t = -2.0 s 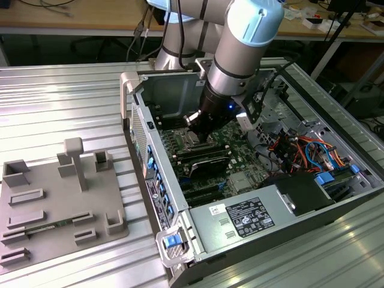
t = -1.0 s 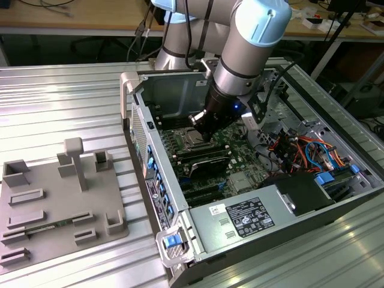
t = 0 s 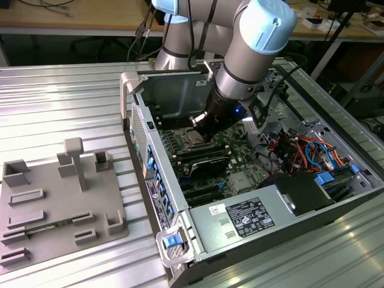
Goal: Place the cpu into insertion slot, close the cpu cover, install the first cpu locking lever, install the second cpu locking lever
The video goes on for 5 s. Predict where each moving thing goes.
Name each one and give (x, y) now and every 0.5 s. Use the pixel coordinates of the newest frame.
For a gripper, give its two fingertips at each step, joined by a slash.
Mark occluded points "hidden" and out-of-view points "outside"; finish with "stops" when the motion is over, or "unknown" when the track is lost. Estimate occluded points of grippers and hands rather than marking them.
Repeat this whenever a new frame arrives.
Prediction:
metal cpu locking lever: (205, 140) (204, 141) (203, 143) (203, 144) (202, 144) stops
gripper: (208, 137)/(208, 137) (207, 138)/(207, 138) (205, 140)/(204, 140) (201, 142)/(201, 142) (199, 143)/(199, 143) (196, 144)/(196, 144) (194, 145)/(194, 145) (193, 146)/(193, 146) stops

